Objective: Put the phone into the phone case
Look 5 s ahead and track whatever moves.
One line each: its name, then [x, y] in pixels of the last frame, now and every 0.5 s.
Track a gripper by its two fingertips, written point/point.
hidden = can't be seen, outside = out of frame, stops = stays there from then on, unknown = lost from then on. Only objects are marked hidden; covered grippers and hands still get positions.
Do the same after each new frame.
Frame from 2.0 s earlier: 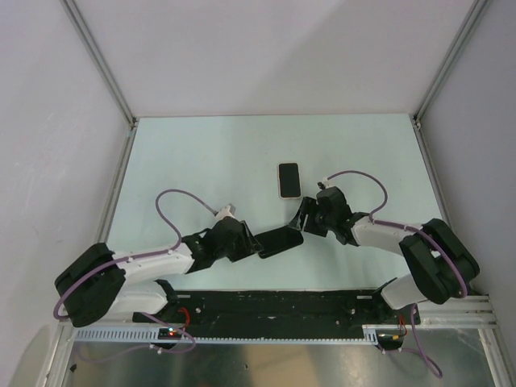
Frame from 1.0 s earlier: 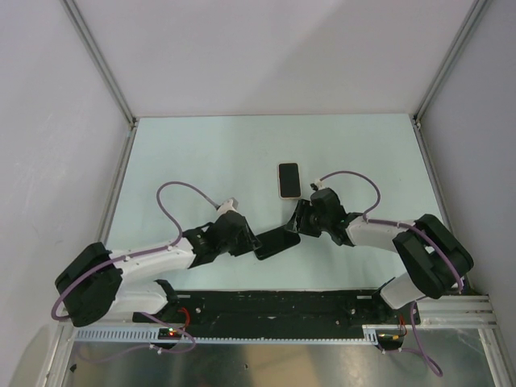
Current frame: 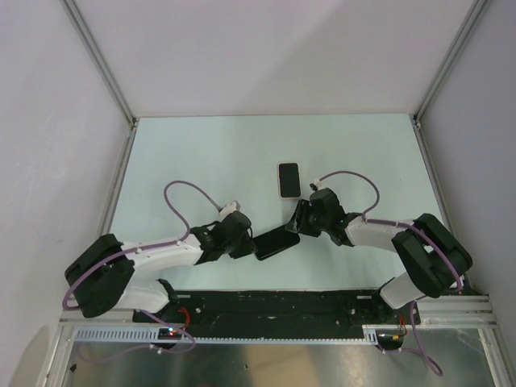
black phone in dark case: [277, 243] [277, 242] [277, 242] [277, 241] [277, 241] [279, 241] [278, 241] [273, 236] [267, 233] stops
robot's left gripper: [254, 249]/[256, 249] [256, 250]/[256, 249] [256, 251]/[257, 251] [257, 252]/[258, 252] [257, 251]/[258, 250] [262, 238]/[268, 237] [262, 231]/[266, 231] [256, 232]/[261, 232] [247, 236]/[251, 236] [248, 238]/[252, 238] [249, 241]/[252, 241]
robot's right gripper: [286, 228]/[296, 230] [285, 227]/[295, 229] [285, 226]/[295, 228] [284, 227]/[295, 228] [284, 231]/[299, 232] [290, 232]/[309, 234] [294, 241]/[305, 244] [288, 231]/[296, 233] [278, 224]/[285, 225] stops

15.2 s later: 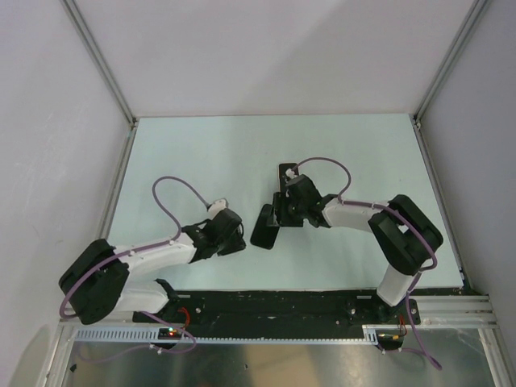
robot's left gripper: [233, 247]/[244, 244] [229, 244]/[238, 242] [237, 241]/[245, 239] [238, 241]/[245, 240] [240, 239]/[247, 237] [242, 239]/[247, 238] [245, 238]/[247, 238] [246, 240]/[247, 240] [247, 240]/[247, 240] [256, 236]/[256, 236] [251, 233]/[251, 233]
robot's right gripper: [268, 224]/[281, 225] [260, 220]/[273, 220] [259, 220]/[272, 220] [259, 220]/[271, 220] [258, 220]/[271, 220] [259, 220]/[271, 220] [258, 221]/[271, 220] [258, 221]/[271, 220] [258, 221]/[271, 220] [271, 226]/[286, 225] [283, 207]/[299, 210]

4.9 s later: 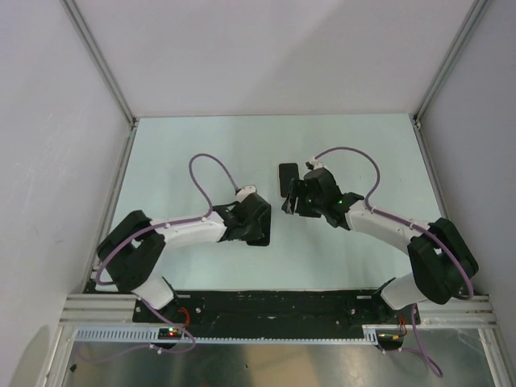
black phone in dark case: [259, 224] [259, 224] [259, 224] [259, 224] [259, 224] [259, 224] [259, 224] [259, 224] [257, 224] [291, 222] [317, 188]
robot's left gripper: [256, 233]/[256, 233] [224, 216]/[238, 213] [227, 215]/[238, 212] [229, 214]/[239, 211] [230, 213]/[239, 210] [230, 213]/[239, 210] [226, 205]/[236, 200] [221, 209]/[232, 204] [219, 212]/[230, 208] stops
robot's right gripper: [283, 207]/[300, 209] [258, 214]/[281, 214] [252, 205]/[274, 205] [252, 207]/[273, 206] [255, 207]/[274, 206] [257, 207]/[277, 205] [252, 219]/[277, 219] [248, 220]/[273, 221] [251, 222]/[269, 221] [283, 222]/[303, 219] [311, 185]/[331, 184]

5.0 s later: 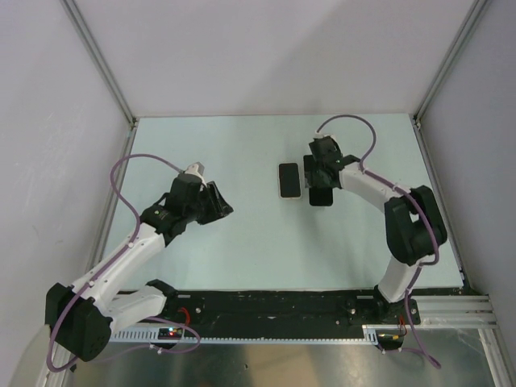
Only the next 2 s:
robot's left gripper: [220, 213]/[231, 209] [220, 213]/[231, 210] [220, 214]/[231, 210] [217, 213]/[233, 208] [202, 199]/[227, 192]
robot's right gripper: [311, 183]/[331, 182] [309, 176]/[327, 173] [308, 179]/[327, 176] [309, 169]/[333, 171] [304, 176]/[328, 179]

